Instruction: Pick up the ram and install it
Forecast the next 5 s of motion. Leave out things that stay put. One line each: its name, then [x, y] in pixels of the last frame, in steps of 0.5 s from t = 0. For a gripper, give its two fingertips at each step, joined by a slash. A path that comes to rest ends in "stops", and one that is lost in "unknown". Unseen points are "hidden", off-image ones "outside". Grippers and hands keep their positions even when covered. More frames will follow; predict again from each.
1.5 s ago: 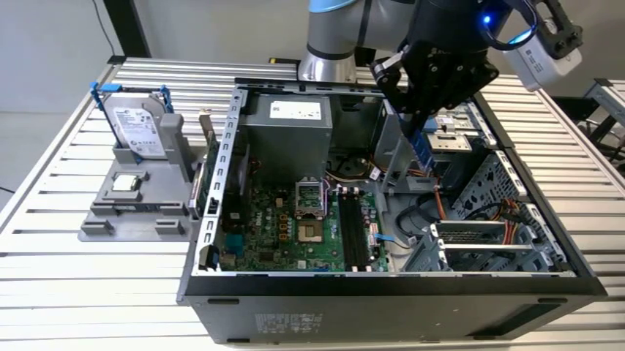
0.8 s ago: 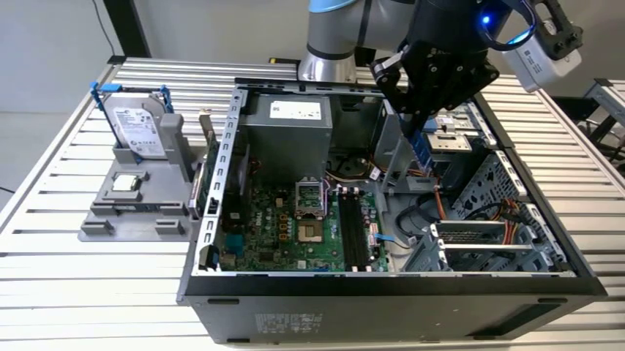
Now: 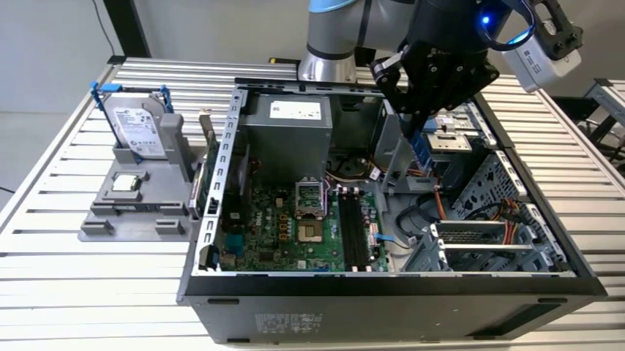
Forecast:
blue RAM stick: [419, 147] [415, 150] [411, 153] [407, 156] [404, 161] [401, 167] [399, 172] [398, 175] [397, 176] [395, 180] [391, 183]
gripper: [410, 132]/[410, 132] [407, 133]/[407, 133] [403, 137]/[403, 137] [401, 143]/[401, 143] [399, 148]/[399, 148] [397, 153]/[397, 153] [395, 158]/[395, 158] [394, 162]/[394, 162] [393, 162]/[393, 162] [392, 167]/[392, 167] [391, 172]/[391, 172]

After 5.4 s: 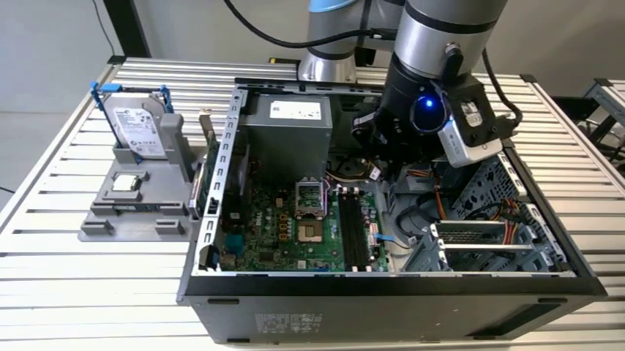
blue RAM stick: [389, 186] [387, 190] [386, 195] [384, 200] [383, 203] [382, 206] [381, 209] [380, 212] [378, 216] [376, 219] [373, 223]
gripper: [390, 175]/[390, 175] [388, 180]/[388, 180] [386, 184]/[386, 184] [385, 189]/[385, 189] [383, 194]/[383, 194] [382, 196]/[382, 196] [380, 198]/[380, 198] [379, 204]/[379, 204] [377, 208]/[377, 208] [376, 212]/[376, 212] [374, 217]/[374, 217]

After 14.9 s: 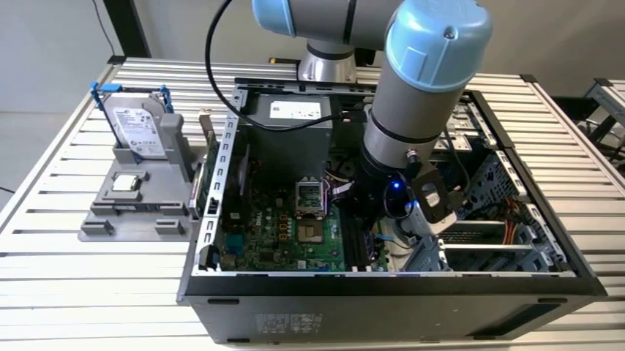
gripper: [366, 225]/[366, 225] [366, 225]/[366, 225] [365, 225]/[365, 225] [365, 226]/[365, 226] [365, 226]/[365, 226] [364, 226]/[364, 226] [363, 229]/[363, 229] [363, 229]/[363, 229] [391, 225]/[338, 224] [394, 218]/[340, 216] [398, 209]/[342, 208]

